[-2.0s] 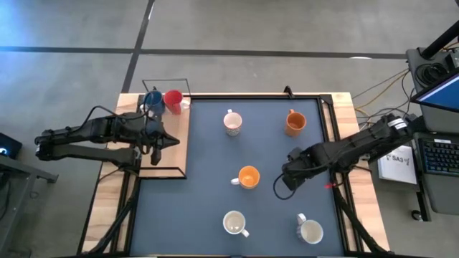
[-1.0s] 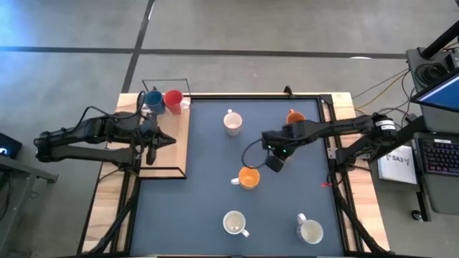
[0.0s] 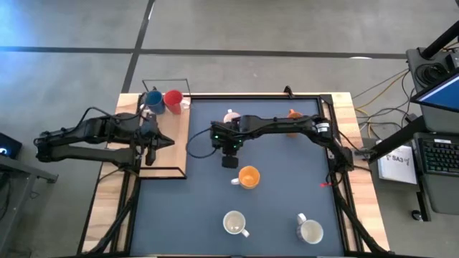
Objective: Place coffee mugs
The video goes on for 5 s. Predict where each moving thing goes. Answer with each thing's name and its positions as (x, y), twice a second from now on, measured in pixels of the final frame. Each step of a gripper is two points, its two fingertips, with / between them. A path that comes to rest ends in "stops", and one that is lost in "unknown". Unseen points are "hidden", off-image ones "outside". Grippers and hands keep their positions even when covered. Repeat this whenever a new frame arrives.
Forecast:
cream mug: hidden (220, 148) (220, 148) (220, 148) (220, 148) (219, 148) (211, 144) hidden hidden hidden hidden
robot's left gripper: (175, 142)/(175, 142) (179, 144)/(179, 144) (188, 146)/(188, 150) (207, 148)/(206, 154) (216, 152)/(215, 158) (220, 155)/(219, 158) (211, 154)/(211, 154) (183, 139)/(183, 140) (163, 131)/(163, 132) (159, 124)/(159, 124) (159, 128)/(160, 128)
robot's right gripper: (224, 151)/(224, 151) (220, 158)/(220, 155) (228, 153)/(228, 147) (251, 155)/(253, 150) (262, 158)/(264, 153) stops

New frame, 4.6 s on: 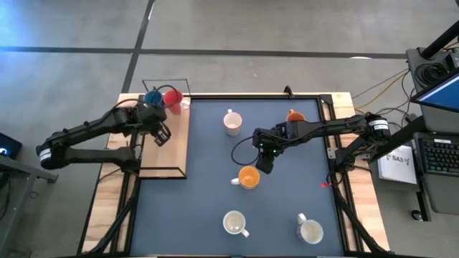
robot's left gripper: (159, 124)/(159, 124) (159, 127)/(160, 128) (159, 126)/(160, 128) (159, 131)/(160, 133) (156, 126)/(157, 127) (156, 123)/(157, 124) (156, 123)/(157, 124) (155, 119)/(157, 122) (162, 120)/(165, 123) (175, 124)/(177, 127) (177, 126)/(179, 130)
robot's right gripper: (260, 158)/(262, 153) (260, 158)/(262, 153) (260, 158)/(262, 153) (260, 158)/(262, 153) (260, 158)/(262, 153) (260, 158)/(262, 153) (260, 158)/(262, 153) (260, 158)/(262, 153) (256, 157)/(258, 152) (242, 139)/(243, 134) (237, 133)/(237, 128)

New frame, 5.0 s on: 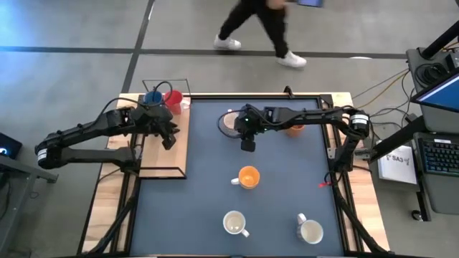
pale pink patterned mug: (232, 123) (228, 122) (224, 122) (219, 121) hidden (207, 138) stops
robot's left gripper: (177, 126)/(179, 130) (177, 126)/(179, 129) (177, 126)/(179, 129) (177, 127)/(179, 130) (177, 127)/(179, 130) (177, 128)/(179, 131) (180, 131)/(181, 135) (188, 139)/(188, 143) (193, 146)/(193, 152) (203, 145)/(203, 153) (204, 143)/(204, 148)
robot's right gripper: (237, 133)/(237, 128) (234, 131)/(234, 126) (234, 131)/(234, 131) (218, 132)/(218, 132) (211, 139)/(211, 139) (209, 143)/(209, 143) (209, 147)/(208, 143) (219, 147)/(218, 142) (222, 141)/(222, 136) (239, 138)/(239, 133) (250, 144)/(250, 140)

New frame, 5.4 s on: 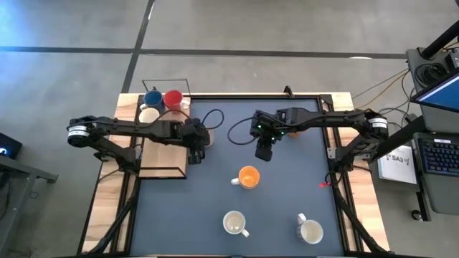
pale pink patterned mug: (204, 138) (194, 127) hidden hidden hidden hidden hidden hidden hidden hidden hidden
robot's left gripper: (205, 143)/(205, 144) (197, 136)/(197, 136) (182, 129)/(182, 129) (179, 128)/(179, 129) (176, 126)/(176, 127) (178, 123)/(178, 125) (175, 122)/(175, 124) (174, 121)/(174, 123) (178, 121)/(178, 123) (189, 122)/(189, 124) (198, 130)/(198, 132)
robot's right gripper: (256, 146)/(257, 141) (259, 148)/(261, 143) (258, 148)/(259, 143) (258, 148)/(260, 143) (258, 148)/(259, 143) (257, 148)/(259, 143) (257, 148)/(259, 143) (257, 148)/(259, 143) (255, 149)/(256, 145) (253, 158)/(254, 154) (250, 173)/(250, 168)

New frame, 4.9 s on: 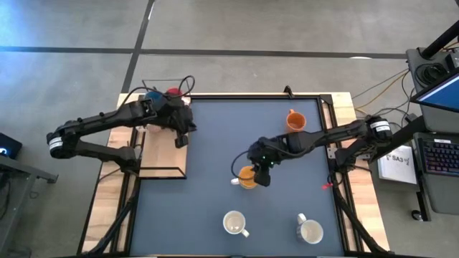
yellow-orange mug with white handle: (247, 177) (247, 177) (247, 177) (246, 170) (232, 147) (219, 145) (215, 147) (211, 148) stops
robot's left gripper: (196, 127)/(196, 129) (202, 144)/(202, 145) (203, 151)/(203, 153) (202, 152)/(202, 154) (201, 152)/(201, 154) (197, 150)/(197, 152) (196, 151)/(196, 153) (195, 152)/(195, 154) (198, 153)/(197, 156) (208, 153)/(208, 156) (212, 156)/(212, 157)
robot's right gripper: (250, 169)/(251, 164) (250, 187)/(250, 181) (249, 190)/(248, 185) (244, 179)/(244, 179) (231, 156)/(231, 156) (219, 154)/(219, 154) (215, 155)/(215, 155) (215, 155)/(214, 150) (231, 146)/(232, 141) (254, 149)/(255, 145) (261, 152)/(262, 148)

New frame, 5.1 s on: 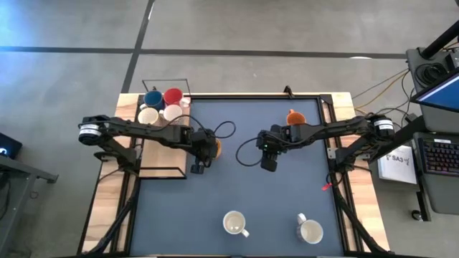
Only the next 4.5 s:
yellow-orange mug with white handle: (211, 148) (199, 144) hidden (156, 140) (153, 141) stops
robot's left gripper: (212, 156)/(212, 157) (199, 152)/(199, 153) (172, 145)/(172, 146) (160, 147)/(160, 147) (157, 148)/(157, 149) stops

